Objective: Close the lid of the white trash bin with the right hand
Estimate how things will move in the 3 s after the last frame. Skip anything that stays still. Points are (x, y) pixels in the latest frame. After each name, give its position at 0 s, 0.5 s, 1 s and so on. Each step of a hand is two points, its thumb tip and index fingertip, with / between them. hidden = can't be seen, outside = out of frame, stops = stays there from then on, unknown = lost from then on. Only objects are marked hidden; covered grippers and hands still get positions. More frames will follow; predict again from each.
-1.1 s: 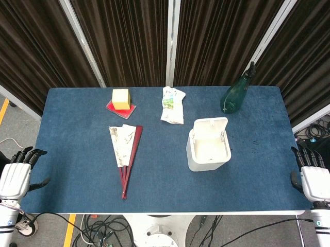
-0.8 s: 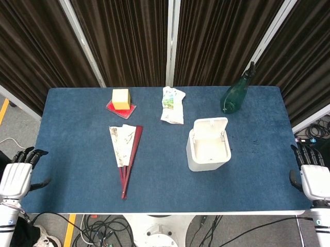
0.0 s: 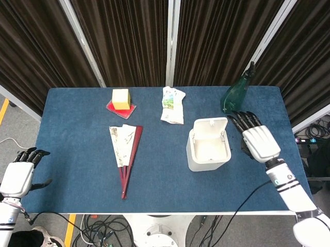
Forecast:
white trash bin lid: (210, 129) (210, 129) (210, 132) (209, 142) stops
right robot hand: (243, 139)/(228, 116) (215, 132)/(198, 112) (214, 144)/(197, 124) (218, 170)/(199, 151) (219, 177)/(201, 158) (229, 177)/(213, 156) (276, 172)/(273, 147)

